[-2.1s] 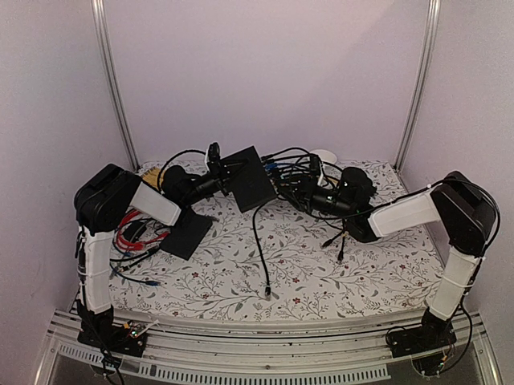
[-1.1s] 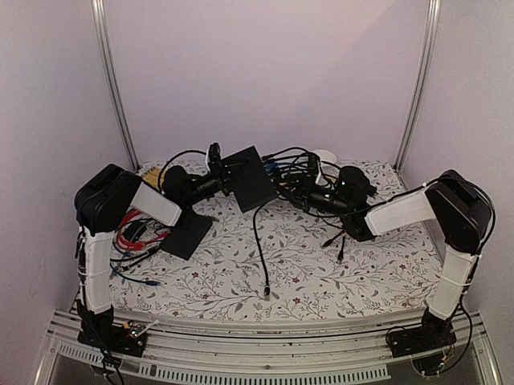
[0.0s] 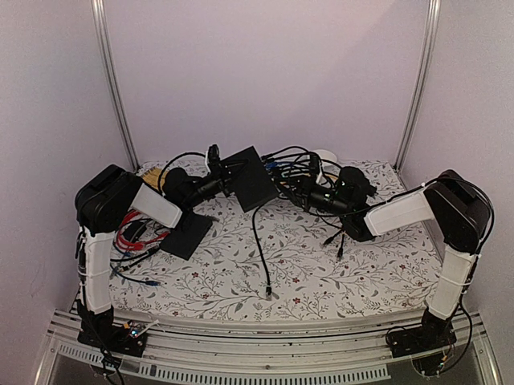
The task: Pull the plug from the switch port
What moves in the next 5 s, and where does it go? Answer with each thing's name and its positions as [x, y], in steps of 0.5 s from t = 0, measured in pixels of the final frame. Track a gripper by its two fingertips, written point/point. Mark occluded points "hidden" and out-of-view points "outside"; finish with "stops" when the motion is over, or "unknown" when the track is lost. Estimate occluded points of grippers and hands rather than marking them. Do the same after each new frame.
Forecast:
black network switch: [249, 179] [250, 184] [251, 188] [251, 189] [252, 191] [247, 189] [238, 184] [238, 181] [238, 179] [239, 182] [240, 184]
yellow ethernet cable: [329, 196] [331, 200] [333, 202] [333, 203] [333, 205] [338, 206] [348, 205] [356, 194] [361, 189] [361, 191] [360, 194]
black ethernet cable: [256, 221] [254, 225] [255, 226] [255, 227] [255, 228] [251, 227] [246, 225] [244, 223] [244, 222] [246, 223] [248, 224]
black ethernet cable: [323, 188] [324, 193] [325, 195] [325, 196] [326, 197] [321, 191] [314, 180] [314, 179] [315, 180] [319, 188] [321, 193]
blue ethernet cable: [285, 166] [286, 172] [287, 175] [287, 177] [288, 178] [282, 175] [271, 170] [272, 167] [274, 167] [277, 171] [279, 174]
robot's left gripper: [250, 166]/[249, 162] [250, 171]/[249, 167] [250, 175]/[249, 171] [249, 176]/[249, 172] [250, 178]/[250, 173] [251, 180]/[251, 175] [235, 172]/[234, 168] [236, 173]/[236, 169] [236, 165]/[236, 161] [241, 169]/[240, 166] [241, 170]/[241, 167]
robot's right gripper: [274, 183]/[275, 184] [277, 188]/[277, 189] [279, 191]/[279, 192] [279, 192]/[280, 193] [282, 192]/[282, 194] [284, 196]/[284, 197] [300, 192]/[300, 193] [303, 171]/[303, 172] [327, 155]/[328, 156] [336, 160]/[337, 161] [333, 179]/[337, 190]

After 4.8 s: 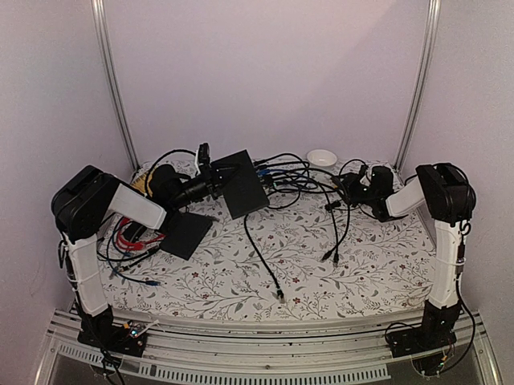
yellow ethernet cable: [361, 192] [357, 196] [355, 197] [352, 198] [351, 199] [351, 201] [355, 204] stops
robot's right gripper: [333, 178]/[336, 187] [336, 187]/[339, 200] [342, 192]/[350, 205] [345, 200]/[354, 214] [356, 185]/[361, 200] [312, 182]/[318, 193] [288, 185]/[293, 194] [277, 178]/[281, 185] [273, 184]/[277, 191] [270, 182]/[272, 188] [269, 181]/[271, 186]

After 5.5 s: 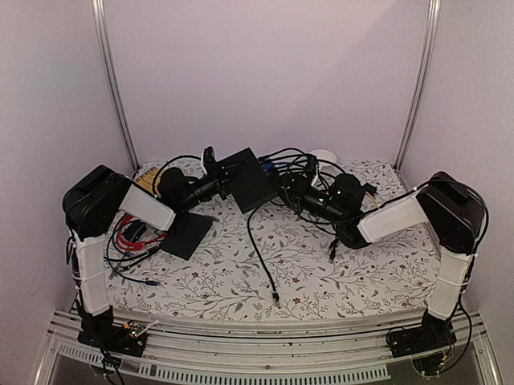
black network switch: [247, 180] [247, 180] [247, 180] [247, 180] [247, 180] [249, 183] [252, 188] [255, 188] [257, 191] [256, 194] [256, 197]
black ethernet cable: [250, 223] [250, 222] [250, 223] [249, 223] [248, 223] [250, 225] [251, 227] [252, 228] [254, 230] stops
black ethernet cable: [320, 190] [320, 189] [320, 189] [320, 189] [320, 189] [322, 191] [325, 194] [326, 196] [328, 198] stops
black ethernet cable: [336, 183] [336, 182] [336, 182] [336, 182] [336, 181] [337, 184] [339, 188] [340, 189] [342, 192] [343, 193] [343, 196]
blue ethernet cable: [283, 167] [283, 166] [283, 166] [283, 166] [283, 167] [285, 169] [288, 174] [290, 175] [291, 177] [291, 179] [290, 181]
robot's left gripper: [247, 168]/[246, 163] [247, 167]/[246, 162] [247, 167]/[246, 163] [247, 168]/[246, 163] [247, 167]/[246, 163] [248, 169]/[247, 165] [250, 176]/[249, 172] [253, 177]/[252, 173] [255, 179]/[254, 174] [252, 181]/[252, 177] [251, 183]/[250, 178]
robot's right gripper: [270, 179]/[271, 184] [271, 176]/[272, 182] [272, 177]/[273, 182] [272, 177]/[272, 180] [270, 177]/[271, 179] [271, 178]/[271, 180] [278, 184]/[278, 186] [282, 187]/[283, 189] [285, 187]/[285, 189] stops

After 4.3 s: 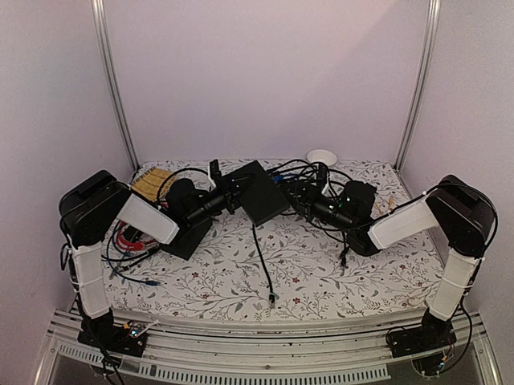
black network switch: [257, 192] [256, 196] [257, 199] [258, 198] [256, 202] [257, 204] [259, 206] [259, 204] [259, 201] [246, 191] [235, 181]
black ethernet cable: [255, 230] [255, 232] [256, 234] [256, 234] [258, 237] [259, 240] [259, 242] [259, 241] [259, 240] [257, 233] [254, 226]
black ethernet cable: [328, 199] [328, 200] [331, 204] [331, 202] [331, 204] [333, 207] [335, 208] [334, 206] [334, 204] [322, 191] [307, 175]
black ethernet cable: [343, 192] [343, 194] [345, 198] [345, 194] [345, 196] [346, 199] [348, 201] [348, 199] [347, 196] [335, 184] [321, 168]
blue ethernet cable: [292, 178] [290, 180] [292, 184] [291, 182] [290, 185] [292, 187] [293, 189] [294, 187] [294, 184] [278, 172] [266, 162]
robot's left gripper: [253, 179]/[253, 175] [251, 182]/[251, 177] [253, 186]/[253, 181] [254, 185]/[253, 180] [250, 189]/[250, 184] [252, 191]/[252, 187] [253, 192]/[253, 188] [255, 192]/[254, 188] [255, 188]/[255, 184] [212, 167]/[211, 162] [223, 165]/[222, 161]
robot's right gripper: [284, 187]/[285, 189] [283, 188]/[284, 191] [286, 194]/[287, 196] [287, 190]/[288, 192] [286, 194]/[286, 196] [288, 198]/[289, 200] [290, 200]/[290, 202] [291, 200]/[292, 201] [292, 195]/[292, 197] [325, 172]/[328, 180] [308, 164]/[312, 171]

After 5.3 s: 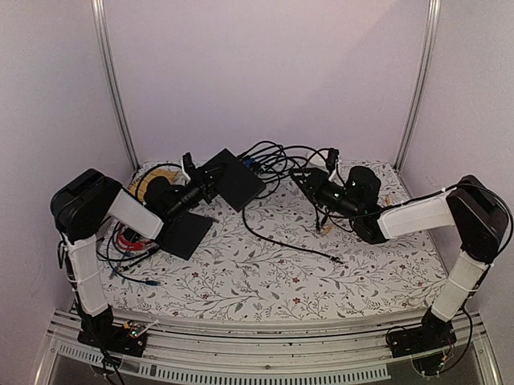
black network switch: [232, 179] [235, 182] [238, 184] [239, 184] [240, 184] [241, 184] [242, 187] [244, 193] [241, 195] [237, 196] [232, 194]
black ethernet cable: [304, 172] [306, 177] [308, 180] [309, 181] [309, 181] [309, 181] [311, 184] [314, 190] [314, 190] [313, 189] [303, 188]
black ethernet cable: [318, 164] [320, 169] [322, 172] [323, 173] [324, 173] [324, 173] [326, 176] [329, 182] [330, 183] [329, 184] [323, 180]
blue ethernet cable: [263, 160] [267, 164] [270, 167] [271, 166] [272, 166] [272, 165] [273, 169] [275, 175] [273, 177] [269, 177] [263, 176]
robot's left gripper: [228, 169]/[227, 165] [233, 175]/[232, 170] [235, 174]/[234, 169] [238, 174]/[237, 170] [237, 174]/[237, 170] [238, 172]/[237, 168] [238, 174]/[237, 170] [238, 184]/[237, 179] [239, 184]/[238, 180] [239, 185]/[238, 180] [227, 185]/[227, 180]
robot's right gripper: [289, 172]/[294, 179] [270, 176]/[275, 183] [264, 179]/[269, 185] [263, 181]/[266, 185] [264, 181]/[265, 183] [265, 180]/[265, 182] [267, 180]/[267, 182] [272, 189]/[272, 190] [274, 189]/[274, 190] [276, 190]/[276, 191] [307, 164]/[307, 165]

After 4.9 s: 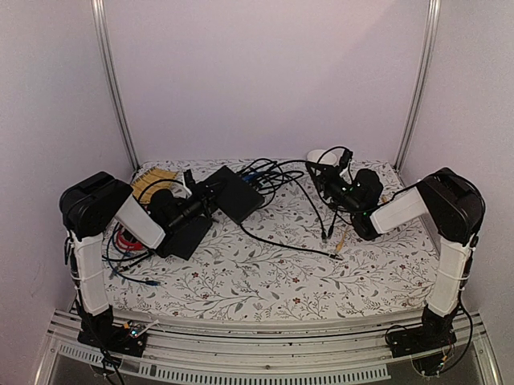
black network switch: [232, 194] [235, 194] [236, 194] [237, 193] [238, 192] stops
blue ethernet cable: [263, 176] [266, 176] [267, 176] [268, 175] [271, 174] stops
robot's left gripper: [227, 185]/[227, 180] [230, 185]/[230, 180] [232, 184]/[231, 180] [233, 183]/[232, 179] [235, 183]/[234, 178] [237, 182]/[236, 177] stops
robot's right gripper: [307, 164]/[307, 165] [280, 176]/[283, 183] [267, 185]/[270, 192] [264, 188]/[266, 196] [260, 183]/[263, 191] [260, 184]/[262, 191] [261, 185]/[262, 190] [264, 181]/[264, 187] stops

